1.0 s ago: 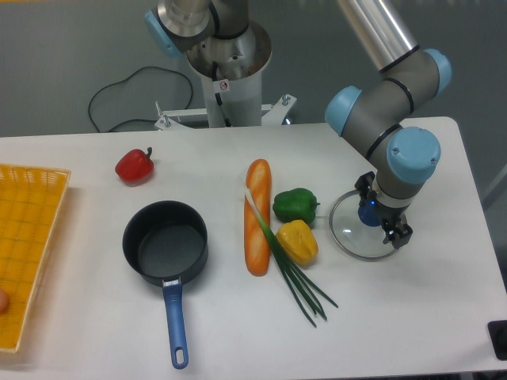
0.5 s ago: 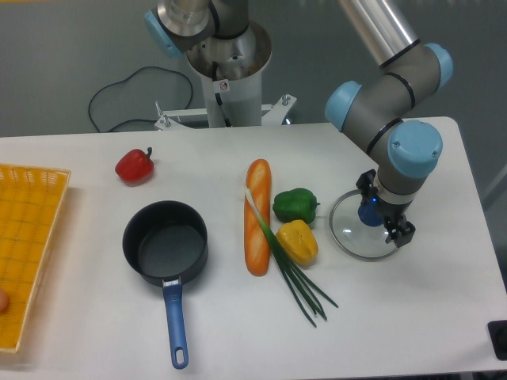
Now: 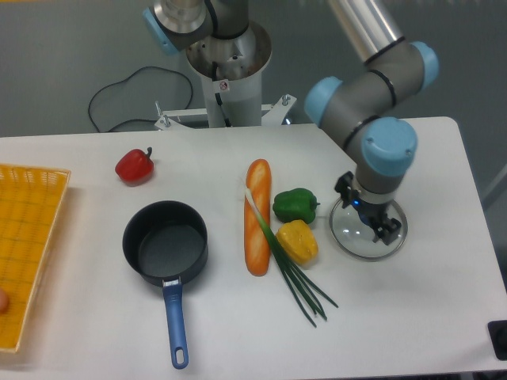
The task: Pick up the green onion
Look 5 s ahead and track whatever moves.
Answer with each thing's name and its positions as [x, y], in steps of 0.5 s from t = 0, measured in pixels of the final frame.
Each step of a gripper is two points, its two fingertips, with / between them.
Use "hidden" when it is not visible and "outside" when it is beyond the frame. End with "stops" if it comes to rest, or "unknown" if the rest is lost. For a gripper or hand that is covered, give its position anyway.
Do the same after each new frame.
green onion: [288, 263] [288, 263] [288, 263] [288, 263] [288, 263] [288, 263] [287, 263] [285, 263] [254, 273] [260, 275] [256, 268]
orange baguette: [257, 217] [257, 217] [257, 217] [257, 217] [257, 217] [257, 217] [257, 217] [257, 218] [246, 221] stops
gripper: [378, 239]/[348, 208] [345, 210]/[308, 190] [307, 200]/[266, 194] [289, 202]/[249, 200] [277, 195]/[238, 196] [264, 202]/[226, 202] [261, 203]/[227, 203] [251, 206]/[239, 206] [247, 211]/[247, 211] [260, 203]/[260, 203] [273, 197]/[273, 197]

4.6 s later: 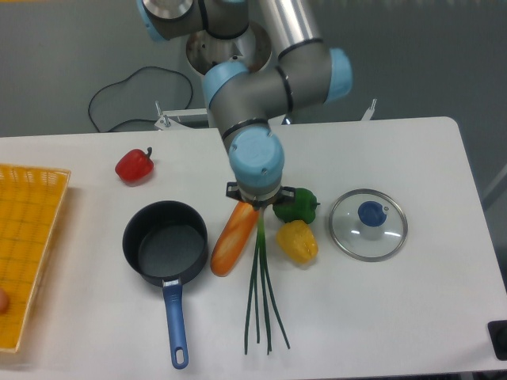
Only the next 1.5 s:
green onion: [261, 275] [256, 267] [250, 259] [244, 252]
gripper: [263, 200]/[263, 200] [274, 197]/[274, 197] [289, 188]/[289, 188] [292, 182]/[292, 182]

